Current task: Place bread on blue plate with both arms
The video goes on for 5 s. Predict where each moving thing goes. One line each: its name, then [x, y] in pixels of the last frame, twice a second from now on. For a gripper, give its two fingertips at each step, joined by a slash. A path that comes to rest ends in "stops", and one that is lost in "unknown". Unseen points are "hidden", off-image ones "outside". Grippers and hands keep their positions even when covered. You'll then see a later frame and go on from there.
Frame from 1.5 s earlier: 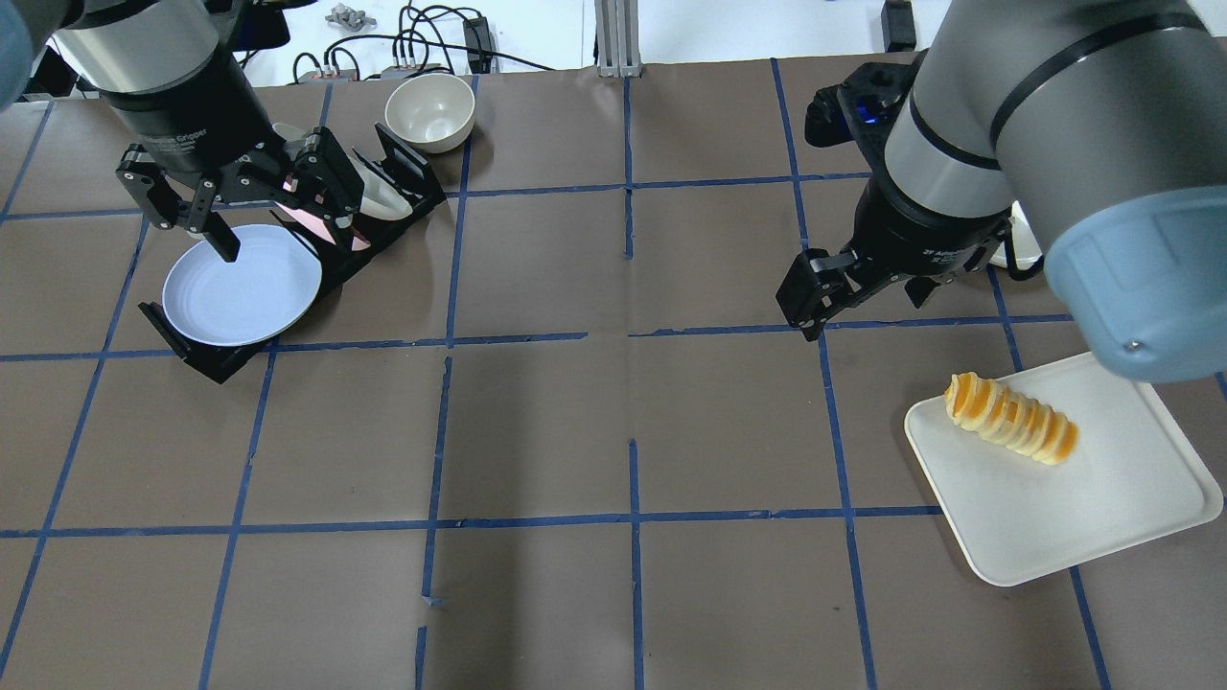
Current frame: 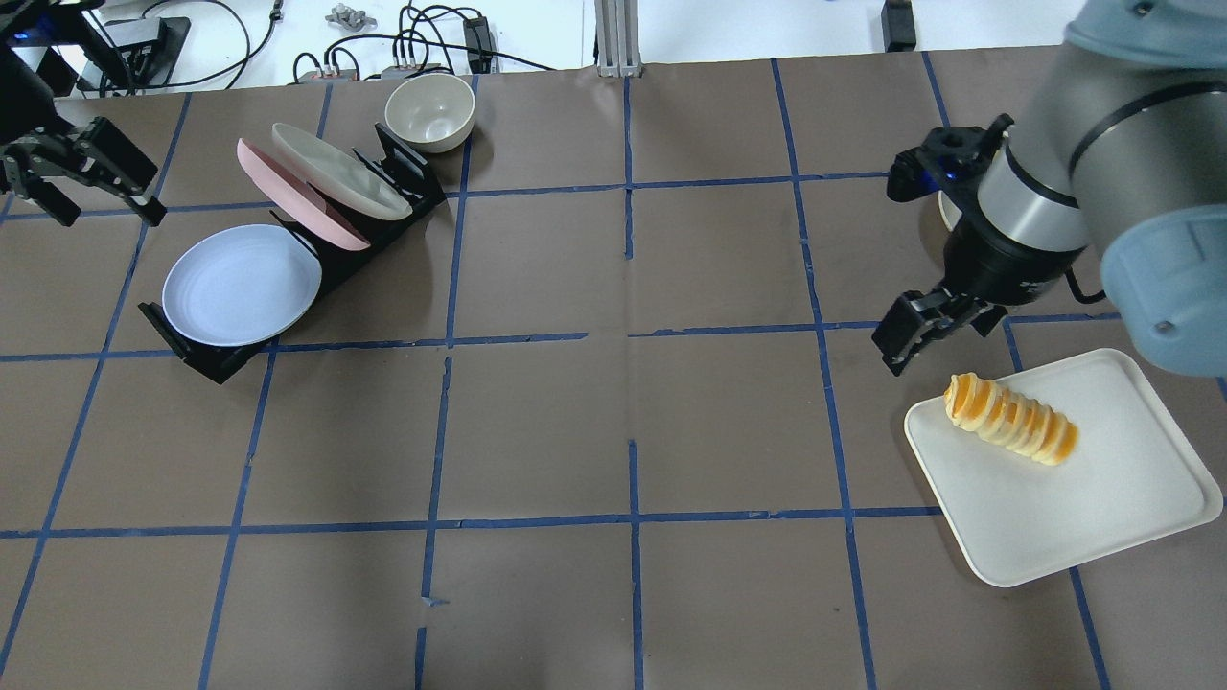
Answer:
blue plate: [242, 284] [242, 284] [242, 284] [242, 284] [240, 287] [232, 281] [209, 285] [270, 320] [441, 347] [612, 340] [652, 339]
striped golden bread roll: [1012, 418] [1012, 418] [1012, 418] [1012, 418] [1015, 418] [1032, 419] [1055, 411] [987, 394] [935, 395] [930, 398] [861, 360]
robot's left gripper: [78, 220]/[159, 219] [85, 238]/[137, 234] [147, 253]/[185, 246] [188, 278]/[216, 268] [201, 278]/[206, 276] [188, 269]/[192, 267] [157, 266]/[162, 265] [198, 296]/[204, 295] [385, 320]/[392, 320] [554, 325]/[561, 324] [600, 329]/[606, 328]
robot's right gripper: [889, 364]/[971, 330] [987, 412]/[1043, 368] [982, 436]/[1032, 394] [980, 431]/[1026, 389] [983, 428]/[1020, 399] [1006, 414]/[1022, 407] [1024, 400]/[1038, 395] [956, 376]/[970, 373] [905, 375]/[917, 373] [900, 380]/[913, 378] [842, 347]/[852, 345]

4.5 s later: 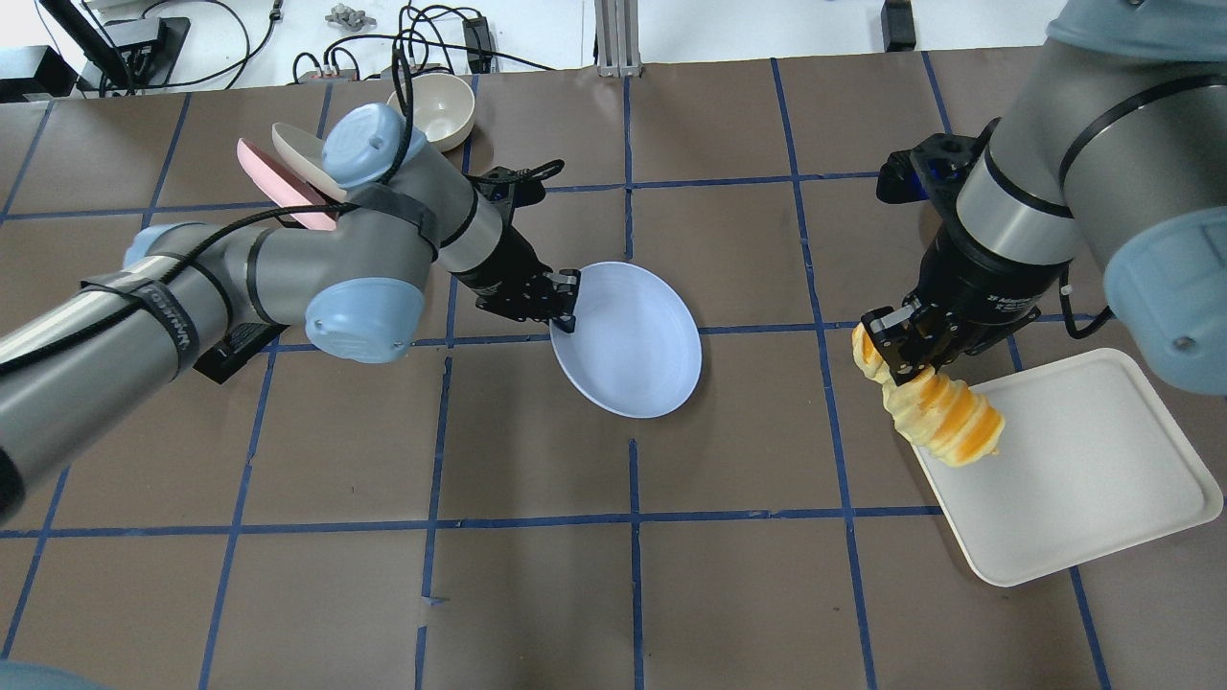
blue plate: [625, 339] [655, 339] [662, 346] stops
striped golden bread roll: [930, 399] [855, 357] [772, 321] [716, 321] [702, 328] stops
robot's left gripper: [562, 324]/[569, 324] [600, 329]/[606, 328] [530, 316]/[576, 309] [395, 308]/[473, 298] [304, 264]/[401, 259] [262, 243]/[363, 235] [242, 218]/[344, 209] [235, 213]/[338, 203] [233, 203]/[337, 193] [232, 217]/[338, 208] [236, 221]/[341, 210]
robot's right gripper: [899, 380]/[911, 378] [834, 343]/[845, 340] [754, 301]/[764, 298] [695, 308]/[704, 306] [665, 328]/[703, 317] [658, 317]/[724, 298] [727, 283]/[805, 265] [855, 270]/[950, 247] [876, 293]/[977, 269] [864, 305]/[964, 283] [864, 307]/[963, 285]

